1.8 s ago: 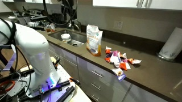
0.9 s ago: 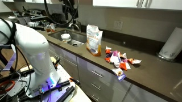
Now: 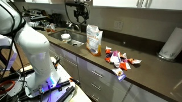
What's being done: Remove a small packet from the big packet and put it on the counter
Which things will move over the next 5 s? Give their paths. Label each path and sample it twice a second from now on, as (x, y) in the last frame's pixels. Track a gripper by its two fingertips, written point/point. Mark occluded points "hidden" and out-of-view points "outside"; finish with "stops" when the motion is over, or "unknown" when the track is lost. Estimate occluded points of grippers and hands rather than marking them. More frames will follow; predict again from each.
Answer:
gripper: (85, 24)/(78, 22) (90, 25)/(83, 24) (91, 25)/(85, 24) (90, 26)/(85, 24) (90, 26)/(86, 25) (93, 28)/(89, 27) (93, 29)/(90, 28) (96, 25)/(93, 24) (94, 32)/(92, 31) (91, 39)/(89, 37) (91, 40)/(89, 38)

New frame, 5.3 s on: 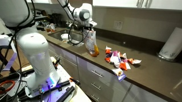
large white and orange snack bag: (91, 43) (89, 44) (89, 45) (90, 44) (91, 43) (91, 42) (91, 42) (91, 41) (92, 40) (93, 40) (94, 40)
gripper: (89, 43)/(87, 40) (85, 48)/(84, 44) (84, 49)/(82, 46) (86, 47)/(85, 46) (90, 45)/(87, 44) (91, 48)/(87, 46) (90, 49)/(87, 48) (90, 46)/(89, 45) (91, 38)/(91, 38) (91, 35)/(91, 35) (92, 29)/(92, 29)

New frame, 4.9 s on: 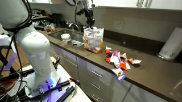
small white and magenta packet: (94, 31) (96, 26) (97, 21) (99, 20) (100, 19) (102, 22) (103, 33) (102, 41) (99, 50) (98, 56) (98, 57)
gripper: (92, 30)/(92, 30) (93, 24)/(93, 24) (95, 20)/(95, 20) (97, 14)/(96, 14) (98, 15)/(98, 15) (100, 20)/(100, 20) (101, 32)/(100, 32) (100, 40)/(99, 40) (97, 46)/(97, 46) (99, 44)/(97, 43) (97, 33)/(93, 33)

